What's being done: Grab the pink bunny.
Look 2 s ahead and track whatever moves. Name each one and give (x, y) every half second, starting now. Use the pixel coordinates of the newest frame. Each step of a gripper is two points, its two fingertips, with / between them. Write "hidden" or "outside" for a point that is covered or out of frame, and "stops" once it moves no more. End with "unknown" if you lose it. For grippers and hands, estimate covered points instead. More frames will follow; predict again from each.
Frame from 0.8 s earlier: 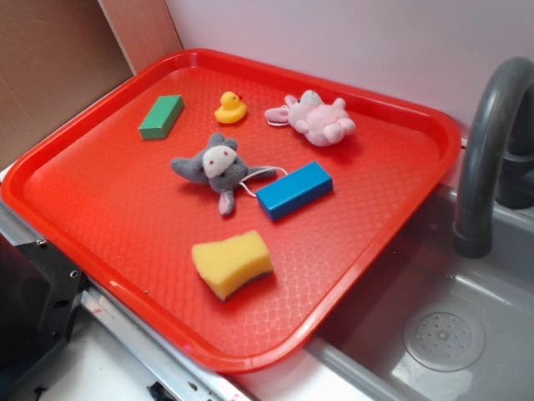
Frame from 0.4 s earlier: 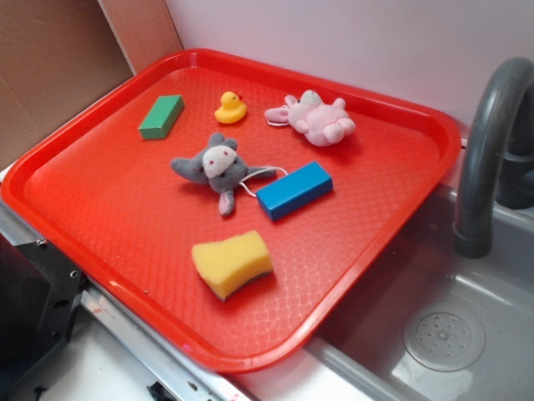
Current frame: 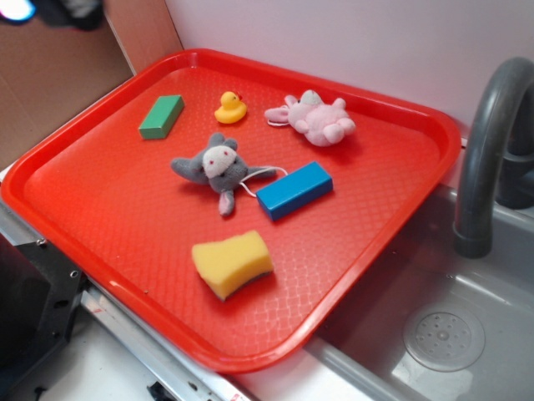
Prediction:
robot's right gripper: (37, 17)/(88, 22) (157, 31)/(240, 19) (250, 71)/(330, 56) (291, 101)/(358, 90) (316, 133)/(371, 124)

